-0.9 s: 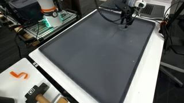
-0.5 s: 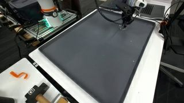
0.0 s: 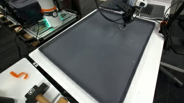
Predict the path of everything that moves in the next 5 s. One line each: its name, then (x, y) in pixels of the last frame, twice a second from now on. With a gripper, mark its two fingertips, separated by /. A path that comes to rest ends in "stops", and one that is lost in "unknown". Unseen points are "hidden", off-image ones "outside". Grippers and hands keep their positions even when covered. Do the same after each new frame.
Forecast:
gripper: (124, 26)/(124, 26) (124, 26)/(124, 26) (127, 26)/(124, 23) (131, 21)/(126, 16) (136, 11)/(130, 7) (135, 5)/(130, 2) (135, 3)/(129, 2) (134, 3)/(128, 3) (132, 7)/(126, 7) (132, 9)/(126, 8) (133, 9)/(127, 8)

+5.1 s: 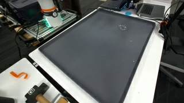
gripper: (133, 9)/(128, 8) (136, 7)/(131, 7) (138, 7)/(135, 5) (140, 8)/(141, 3) (135, 13)/(140, 6) (128, 19)/(135, 12) (124, 20)/(133, 13) (123, 19)/(132, 12) (124, 17)/(132, 9) (125, 13)/(132, 6) (125, 8)/(131, 2)

